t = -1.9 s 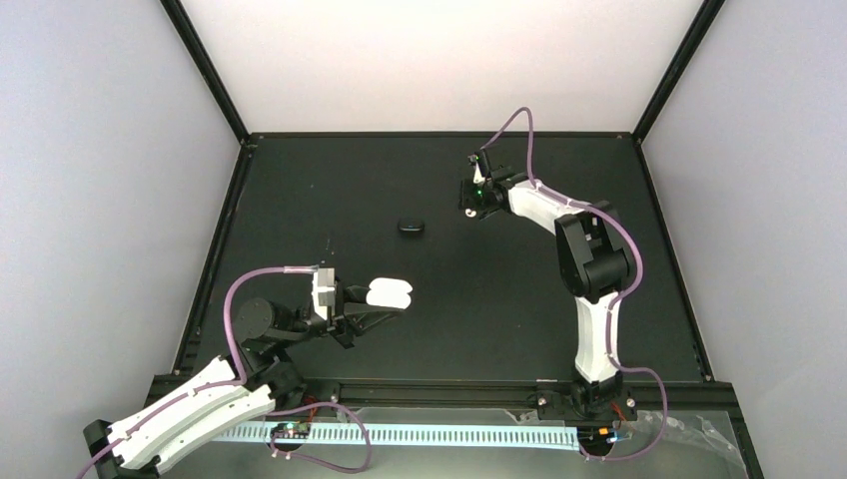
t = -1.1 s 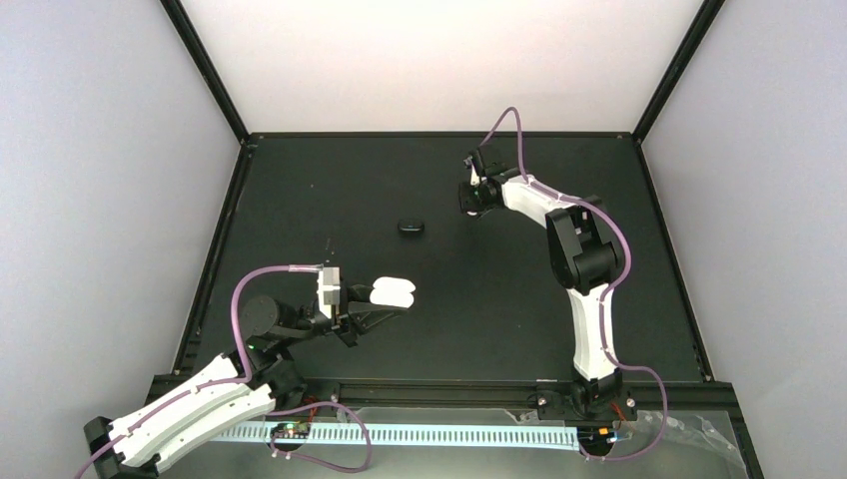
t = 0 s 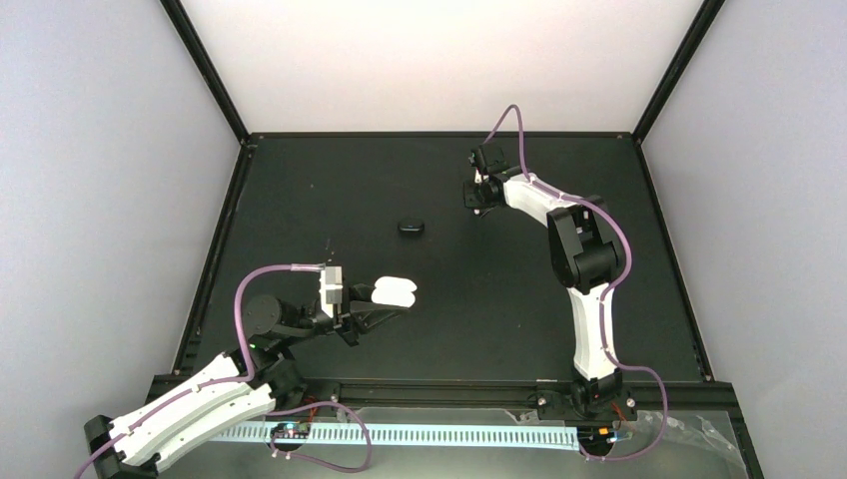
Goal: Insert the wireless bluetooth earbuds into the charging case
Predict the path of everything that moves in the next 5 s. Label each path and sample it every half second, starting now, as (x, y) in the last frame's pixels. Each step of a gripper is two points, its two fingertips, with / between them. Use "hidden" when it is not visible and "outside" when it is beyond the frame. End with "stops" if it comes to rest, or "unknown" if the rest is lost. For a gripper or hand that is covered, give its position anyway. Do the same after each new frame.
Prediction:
white earbud: (476, 212) (478, 209) (474, 224) (461, 304) (444, 318) (433, 314) (429, 311) (427, 310) (425, 311) (423, 311) hidden
white charging case: (394, 292) (394, 292) (397, 296) (407, 309) (413, 310) (413, 306) (413, 303) stops
left gripper: (402, 291)/(405, 311) (402, 291)/(405, 311) (405, 295)/(407, 314) (414, 308)/(413, 328) (419, 309)/(417, 330) (421, 305)/(419, 326) (420, 302)/(420, 323) stops
right gripper: (471, 209)/(480, 213) (474, 205)/(482, 211) (475, 219)/(479, 227) (464, 298)/(468, 303) (446, 311)/(450, 316) (433, 306)/(437, 312) (429, 305)/(433, 310) (427, 302)/(431, 307) (425, 304)/(429, 309) (427, 302)/(432, 307) (435, 291)/(440, 297)

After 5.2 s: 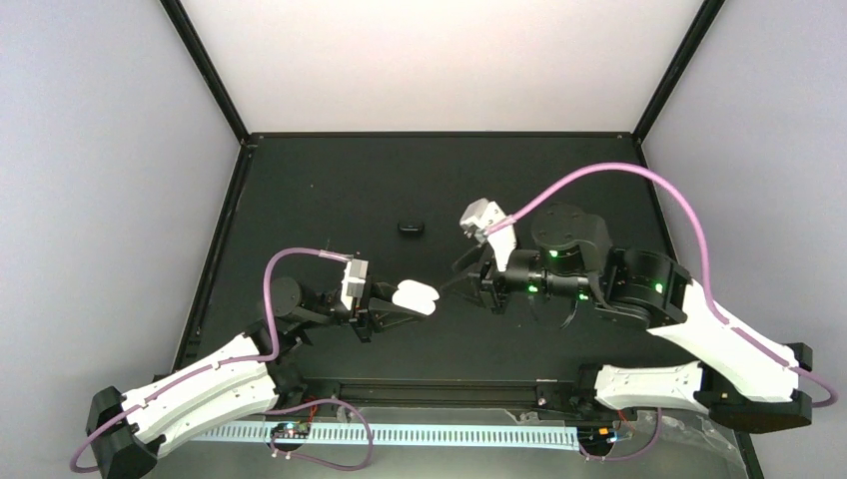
white charging case: (416, 296) (414, 300) (413, 304) (431, 282) (441, 280) (442, 285) (441, 288) (441, 287) (441, 280) (441, 259) (439, 245)
left gripper: (421, 296)/(421, 318) (420, 297)/(420, 318) (420, 298)/(420, 320) (437, 278)/(437, 297) (445, 275)/(446, 293) (446, 281)/(446, 298) (446, 286)/(445, 303) (446, 285)/(445, 303) (447, 277)/(446, 295) (446, 256)/(447, 273) (443, 240)/(445, 258)
right gripper: (438, 287)/(443, 292) (433, 282)/(438, 287) (422, 289)/(427, 295) (459, 270)/(464, 277) (476, 270)/(481, 279) (475, 275)/(478, 286) (469, 274)/(469, 288) (462, 271)/(460, 287) (466, 266)/(464, 280) (482, 273)/(486, 289) (493, 283)/(502, 301)

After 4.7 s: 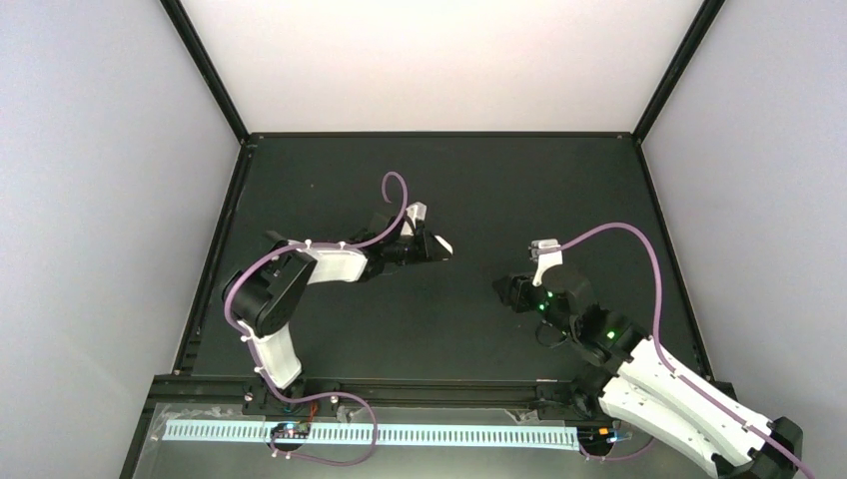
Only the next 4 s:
left gripper: (445, 241)/(447, 258) (442, 240)/(443, 258) (442, 238)/(446, 257) (438, 233)/(447, 255) (425, 228)/(436, 258) (426, 223)/(438, 247) (398, 194)/(407, 219) (368, 198)/(373, 224) (364, 206)/(365, 234)
right gripper: (492, 282)/(502, 300) (494, 283)/(503, 302) (492, 282)/(502, 300) (492, 282)/(502, 300) (491, 278)/(502, 298) (491, 278)/(503, 299) (505, 259)/(513, 283) (504, 221)/(506, 248) (509, 219)/(509, 248)

